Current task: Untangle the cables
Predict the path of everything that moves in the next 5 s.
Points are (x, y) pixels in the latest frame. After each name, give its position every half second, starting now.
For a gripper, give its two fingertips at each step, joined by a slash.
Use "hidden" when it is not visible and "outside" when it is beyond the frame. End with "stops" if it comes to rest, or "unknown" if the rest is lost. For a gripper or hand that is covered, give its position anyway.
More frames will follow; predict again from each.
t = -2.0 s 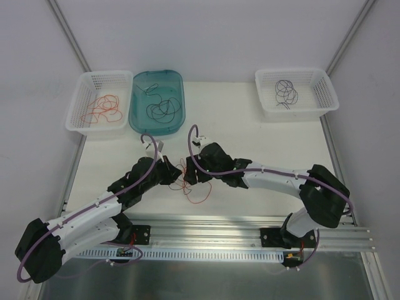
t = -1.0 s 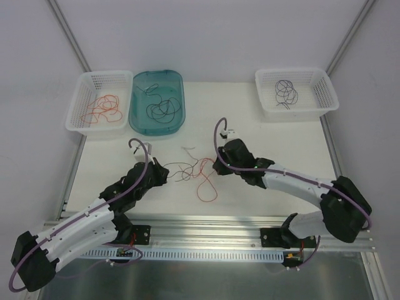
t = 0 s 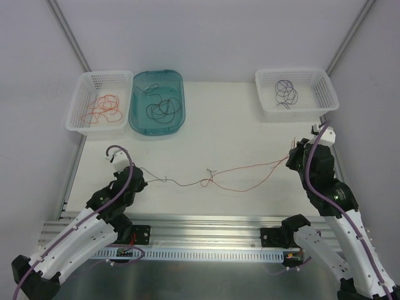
thin black cable: (174, 179) (156, 168) (157, 171) (162, 164) (167, 158) (171, 153) (171, 154) (177, 154) (192, 161) (196, 158) (194, 157)
thin orange cable: (252, 171) (242, 170) (195, 180) (194, 182) (194, 183) (194, 184) (196, 185) (199, 186) stops
robot's left gripper: (140, 174)/(140, 174) (129, 161)/(129, 161) (152, 159)/(153, 159) (151, 142)/(151, 142) (159, 135)/(159, 135) (165, 135)/(166, 135) (165, 137)/(166, 137) (165, 144)/(167, 145) (160, 158)/(176, 159) (175, 164)/(187, 174) (185, 160)/(194, 173)
robot's right gripper: (293, 150)/(293, 150) (283, 151)/(284, 151) (225, 172)/(236, 168) (190, 192)/(198, 185) (189, 182)/(197, 174) (187, 182)/(194, 171) (175, 181)/(180, 171) (184, 178)/(184, 178) (193, 173)/(193, 173) (188, 165)/(188, 165) (185, 165)/(185, 165)

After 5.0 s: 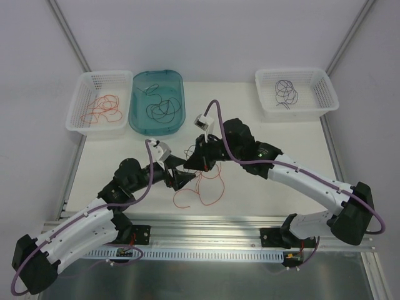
thin black cable: (194, 157) (185, 165) (186, 134) (167, 98) (158, 95) (164, 114) stops
thin orange cable: (201, 186) (201, 186) (201, 185) (201, 185) (201, 185) (201, 185) (201, 185) (201, 184) (200, 178) (184, 156) (148, 118)
robot's left gripper: (187, 161)/(195, 173) (187, 159)/(187, 159) (176, 115)/(177, 115) (157, 56)/(157, 57) (153, 76)/(154, 76) (143, 104)/(164, 104) (182, 157)/(201, 164) (194, 188)/(207, 194) (201, 179)/(202, 179) (179, 146)/(180, 147) (153, 98)/(153, 98)
robot's right gripper: (184, 165)/(184, 165) (186, 168)/(193, 161) (212, 173)/(226, 157) (220, 180)/(236, 165) (222, 182)/(239, 169) (226, 181)/(244, 169) (243, 178)/(264, 170) (243, 178)/(264, 171) (234, 183)/(254, 176) (226, 184)/(245, 177) (228, 184)/(248, 177)

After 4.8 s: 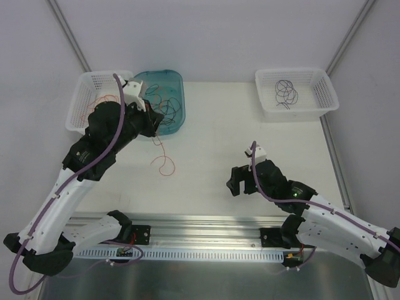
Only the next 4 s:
thin orange cable: (160, 136) (123, 79) (102, 97) (104, 104) (107, 108) stops
robot's left gripper: (163, 114)/(164, 114) (109, 46)/(109, 46) (73, 29)/(73, 29) (90, 61)/(90, 61) (88, 94)/(108, 87) (93, 116)/(114, 107) (103, 154)/(128, 152) (88, 170)/(116, 168) (77, 178)/(104, 169)
robot's right gripper: (228, 183)/(247, 177) (229, 185)/(249, 178) (225, 183)/(243, 173) (222, 184)/(240, 173) (222, 181)/(240, 171) (240, 170)/(261, 162) (274, 162)/(300, 161) (316, 173)/(342, 181) (312, 175)/(338, 182)

